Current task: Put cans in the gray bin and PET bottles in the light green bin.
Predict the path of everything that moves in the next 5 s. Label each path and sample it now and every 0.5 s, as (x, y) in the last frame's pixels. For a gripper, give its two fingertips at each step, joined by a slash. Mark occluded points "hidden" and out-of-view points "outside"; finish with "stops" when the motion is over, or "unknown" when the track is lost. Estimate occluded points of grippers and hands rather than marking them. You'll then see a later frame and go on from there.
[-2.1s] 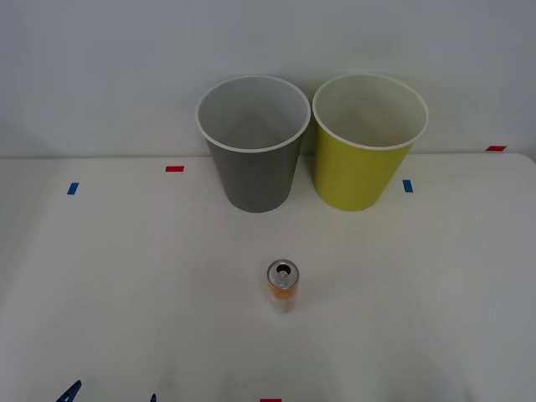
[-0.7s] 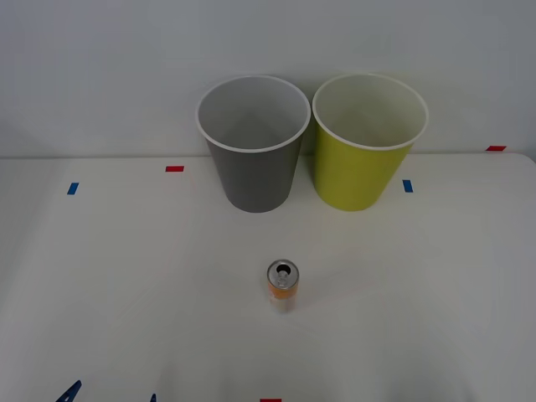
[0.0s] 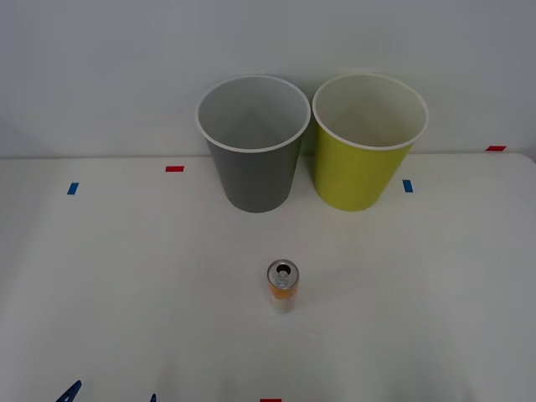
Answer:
robot's left gripper: (151, 398)/(81, 385) (151, 398)/(81, 385) (150, 398)/(82, 383) (176, 373)/(114, 349) (209, 357)/(154, 325) (242, 344)/(193, 304) (272, 327)/(226, 288) (291, 314)/(246, 274) (298, 306)/(253, 267) (313, 301)/(267, 263) (313, 291)/(278, 262)

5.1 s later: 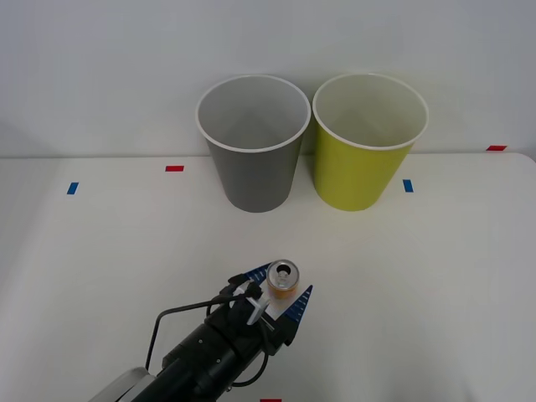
orange and white drink can: (283, 286) (285, 287) (264, 263) (241, 237) (217, 202) (199, 134) (206, 75) (230, 62) (253, 49) (257, 47) (256, 70)
robot's left gripper: (308, 287)/(282, 265) (297, 277)/(294, 275) (295, 273)/(293, 270) (273, 242)/(270, 240) (230, 182)/(226, 180) (212, 117)/(209, 114) (225, 47)/(221, 46) (261, 30)/(257, 29) (277, 26)/(273, 25) (268, 31)/(265, 30) (274, 34)/(257, 29)

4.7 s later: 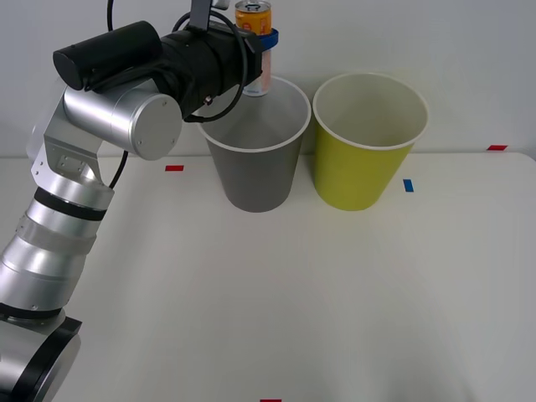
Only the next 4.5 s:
orange and white drink can: (254, 49) (258, 85) hidden hidden hidden hidden hidden hidden hidden hidden
robot's left gripper: (267, 31)/(264, 31) (282, 37)/(245, 27) (272, 57)/(218, 39) (247, 114)/(193, 90) (225, 183)/(171, 159) (205, 237)/(150, 216) (199, 254)/(143, 236) (192, 286)/(136, 269) (175, 325)/(114, 314) (156, 363)/(90, 355)

